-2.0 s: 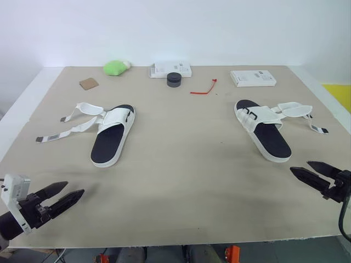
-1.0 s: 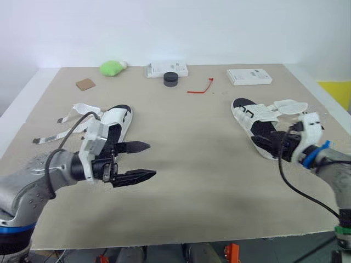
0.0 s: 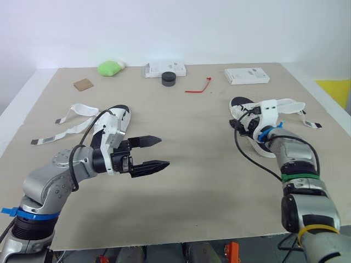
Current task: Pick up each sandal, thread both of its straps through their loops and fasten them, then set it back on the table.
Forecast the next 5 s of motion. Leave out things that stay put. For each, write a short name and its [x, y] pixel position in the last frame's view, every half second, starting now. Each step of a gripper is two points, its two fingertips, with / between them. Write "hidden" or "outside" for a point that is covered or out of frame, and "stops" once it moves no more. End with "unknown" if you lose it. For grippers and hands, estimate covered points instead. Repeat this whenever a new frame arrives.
white sandal with black insole: [258, 125] [256, 124] [233, 129] [208, 151] [198, 162] [197, 166] [197, 166] [198, 166] [200, 166] stops
left gripper: [162, 140]/[170, 163] [160, 140]/[169, 162] [145, 142]/[154, 162] [130, 145]/[139, 165] [130, 149]/[140, 169] [150, 150]/[158, 167] [159, 164]/[161, 167] [165, 166]/[166, 169] [169, 167]/[170, 170] [171, 167]/[172, 170] [171, 168]/[173, 171]
right gripper: [229, 122]/[245, 114] [236, 118]/[242, 114] [214, 128]/[220, 124] [200, 161]/[205, 154] [193, 176]/[198, 167] [192, 182]/[197, 172] stops

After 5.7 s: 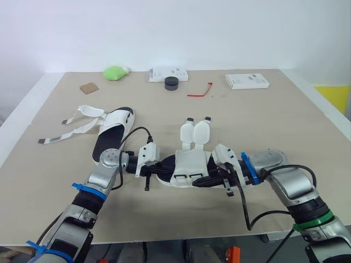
white sandal with black insole: [203, 168] [203, 168] [203, 170] [202, 171] [201, 172] [204, 171] [207, 172] stops
left gripper: [173, 169]/[174, 172] [173, 169]/[174, 173] [172, 157]/[172, 181] [172, 164]/[172, 178] [172, 172]/[172, 175] [174, 171]/[174, 175] [175, 170]/[175, 174] stops
right gripper: [192, 184]/[197, 174] [192, 185]/[197, 175] [192, 187]/[197, 177] [192, 188]/[197, 177] [192, 188]/[197, 178] [196, 191]/[202, 173] [202, 197]/[208, 164] [222, 136]/[221, 120] [221, 129]/[210, 121] [214, 129]/[205, 119] [210, 132]/[201, 122]

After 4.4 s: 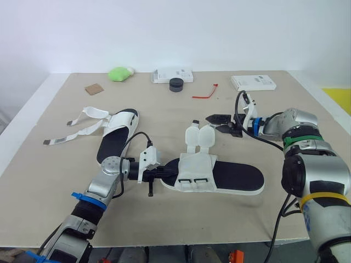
right gripper: [215, 128]/[206, 119] [211, 131]/[202, 121] [207, 131]/[200, 123] [205, 128]/[201, 124] [205, 124]/[203, 121] [204, 127]/[200, 122] [202, 131]/[197, 125] [202, 129]/[198, 124] [201, 129]/[200, 127] [191, 134]/[190, 132] [195, 164]/[194, 159]

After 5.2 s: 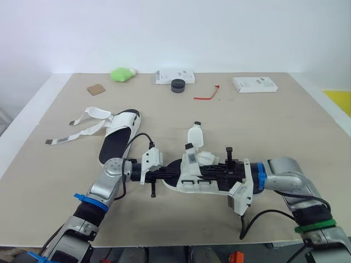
white sandal with black insole: [214, 175] [216, 177] [218, 177] [220, 178] [220, 178] [220, 179] [219, 179] [219, 179] [222, 179] stops
left gripper: [180, 173]/[180, 176] [182, 173]/[182, 177] [183, 174]/[183, 177] [185, 174]/[185, 177] stops
right gripper: [196, 176]/[196, 169] [207, 168]/[206, 155] [209, 158]/[207, 140] [184, 157]/[182, 155] [182, 167]/[178, 164] [181, 166]/[177, 163] [183, 170]/[180, 168] [184, 172]/[182, 170] [192, 146]/[191, 144] [200, 176]/[200, 173] [216, 202]/[214, 191]

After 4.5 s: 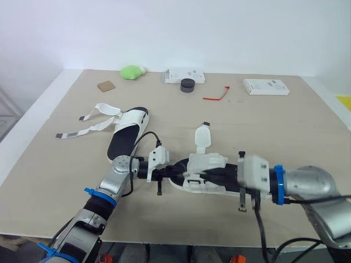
right gripper: [200, 176]/[200, 173] [216, 202]/[214, 191] [233, 227]/[228, 209] [225, 238]/[226, 220] [209, 230]/[213, 222] [209, 200]/[210, 198] [213, 165]/[213, 164] [214, 169]/[214, 167] [214, 166]/[214, 164] stops

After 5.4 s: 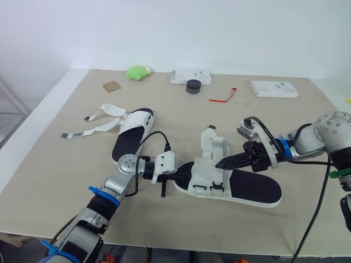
white sandal with black insole: [227, 181] [228, 186] [229, 187] [229, 189] [229, 189] [229, 189] [230, 189] [229, 188] [228, 187] [227, 185] [230, 187]
right gripper: [216, 167]/[215, 165] [217, 176]/[216, 174] [215, 175]/[215, 174] [214, 182]/[213, 181] [213, 187]/[212, 186] [216, 196]/[215, 191] [235, 208]/[235, 194] [222, 219]/[227, 205] [216, 213]/[219, 205] [211, 208]/[212, 204] [211, 218]/[212, 215]

